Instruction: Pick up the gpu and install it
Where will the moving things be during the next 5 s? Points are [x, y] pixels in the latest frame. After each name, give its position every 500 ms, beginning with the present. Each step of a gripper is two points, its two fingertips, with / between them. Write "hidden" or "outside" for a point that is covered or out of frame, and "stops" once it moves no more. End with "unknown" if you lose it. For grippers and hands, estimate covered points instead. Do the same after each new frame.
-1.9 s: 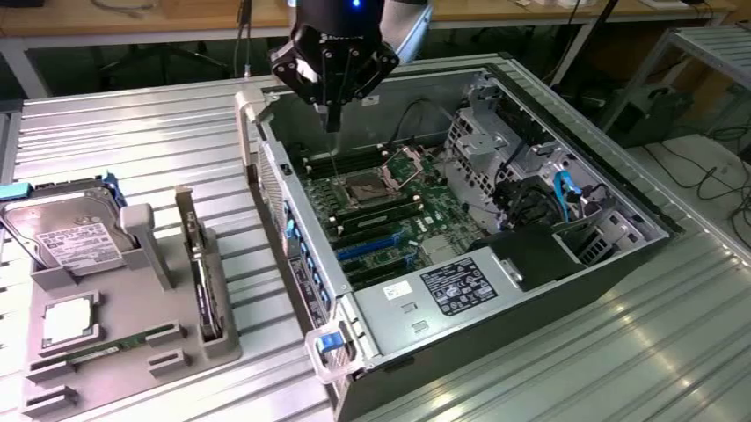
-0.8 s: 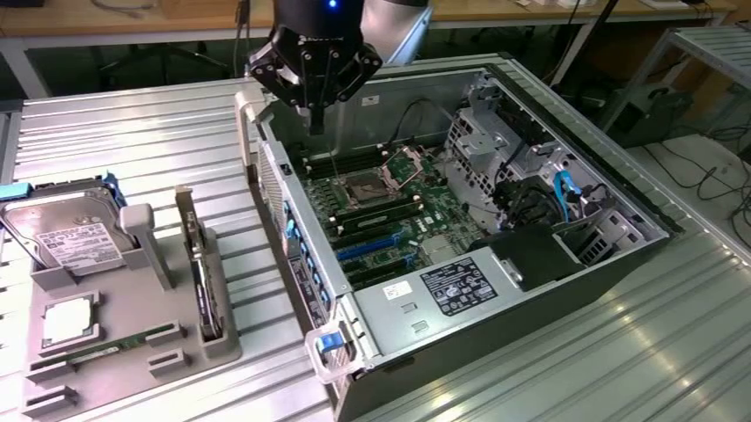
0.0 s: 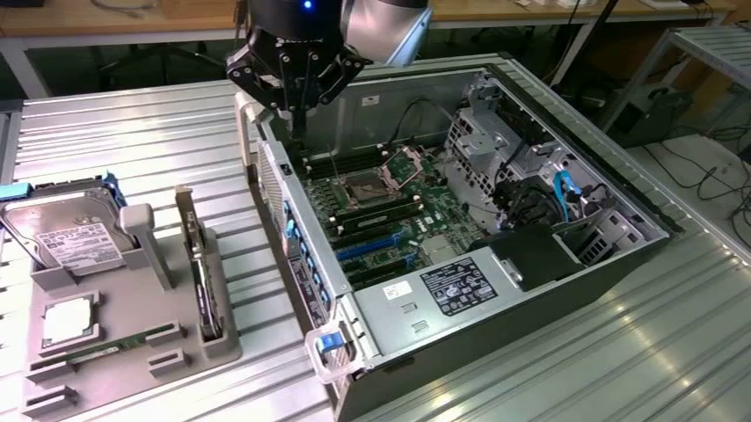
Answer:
gripper: [299, 133]/[298, 133] [291, 134]/[291, 134] [283, 137]/[282, 137] [276, 142]/[275, 142] [271, 145]/[271, 145] [265, 147]/[265, 147] [260, 151]/[259, 151] [250, 157]/[250, 157] [241, 162]/[240, 162] [229, 167]/[228, 167] [216, 172]/[216, 172]

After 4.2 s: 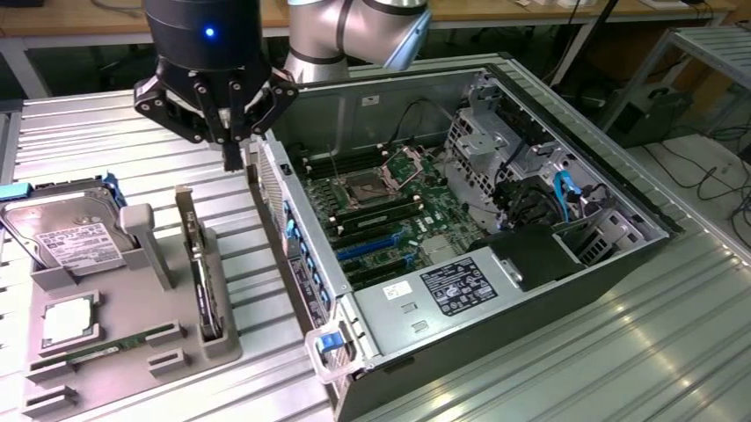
gripper: [236, 164]/[235, 164] [224, 169]/[223, 169] [210, 174]/[209, 175] [193, 181]/[192, 181] [178, 187]/[177, 187] [173, 189]/[172, 189] [173, 189]/[172, 189] [173, 189]/[172, 189] [181, 187]/[164, 190] [191, 185]/[153, 191] [204, 181]/[136, 193]

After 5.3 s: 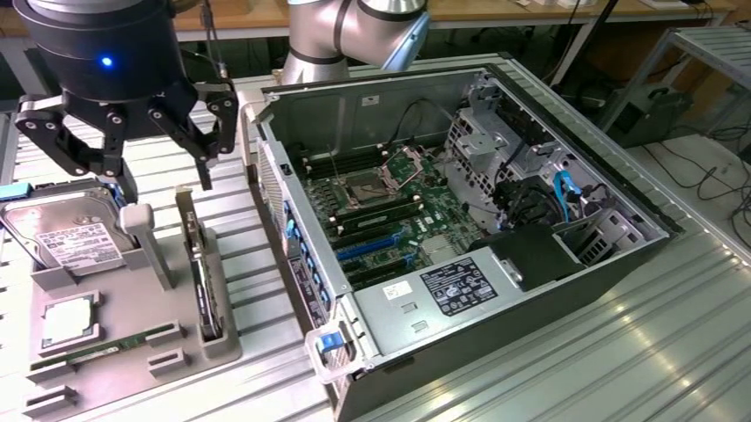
gripper: [204, 184]/[137, 196] [205, 189]/[139, 202] [206, 194]/[141, 206] [207, 196]/[142, 208] [208, 199]/[143, 211] [208, 201]/[144, 214] [209, 203]/[145, 216] [209, 206]/[146, 218] [210, 208]/[147, 220] stops

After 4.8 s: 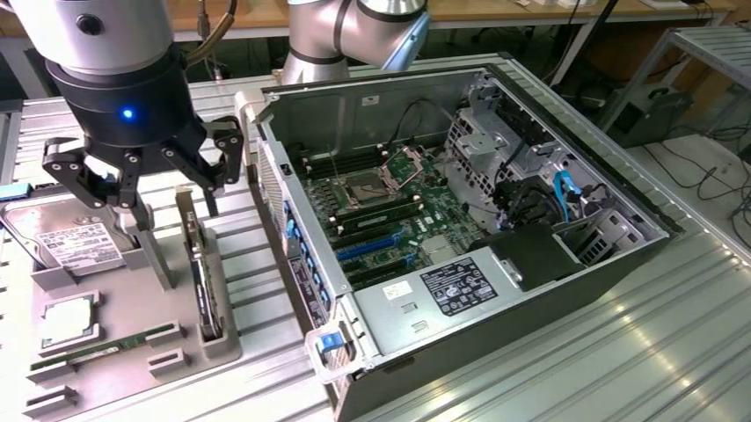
gripper: [211, 211]/[149, 224] [211, 212]/[150, 225] [212, 215]/[151, 228] [213, 218]/[152, 231] [213, 221]/[153, 234] [214, 224]/[155, 237] [215, 227]/[157, 241] [216, 231]/[158, 244] [217, 235]/[160, 248] [218, 238]/[162, 251] [219, 242]/[163, 255]

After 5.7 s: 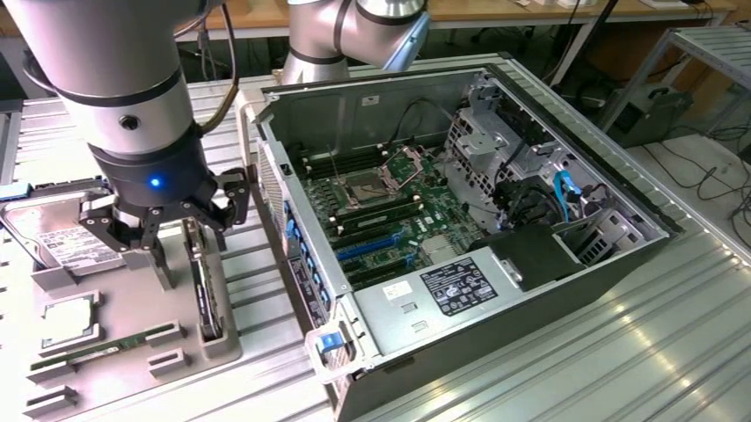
gripper: [220, 247]/[166, 261] [221, 250]/[167, 264] [222, 254]/[169, 268] [223, 259]/[171, 274] [225, 264]/[173, 278] [226, 269]/[175, 283] [227, 273]/[177, 288] [227, 279]/[178, 293] [222, 284]/[186, 295] [218, 287]/[192, 295] [218, 288]/[192, 296]

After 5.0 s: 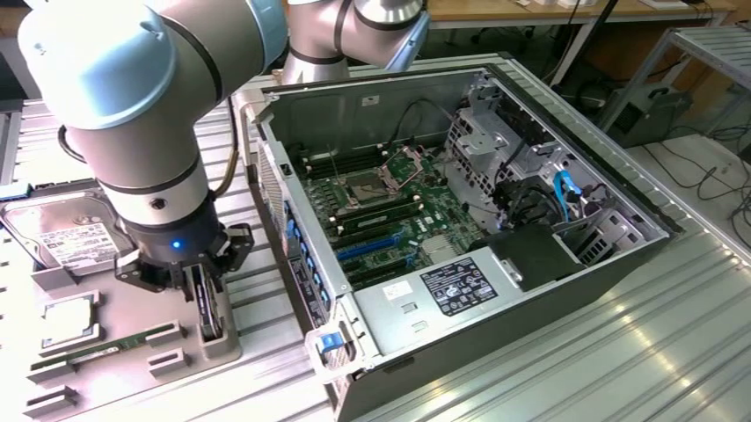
gripper: [218, 288]/[192, 296] [217, 287]/[192, 295] [217, 287]/[191, 294] [214, 288]/[197, 293] [214, 288]/[198, 292] [214, 288]/[199, 292] [214, 287]/[198, 291] [213, 284]/[197, 288] [212, 281]/[196, 286] [211, 278]/[195, 283] [210, 275]/[193, 279]

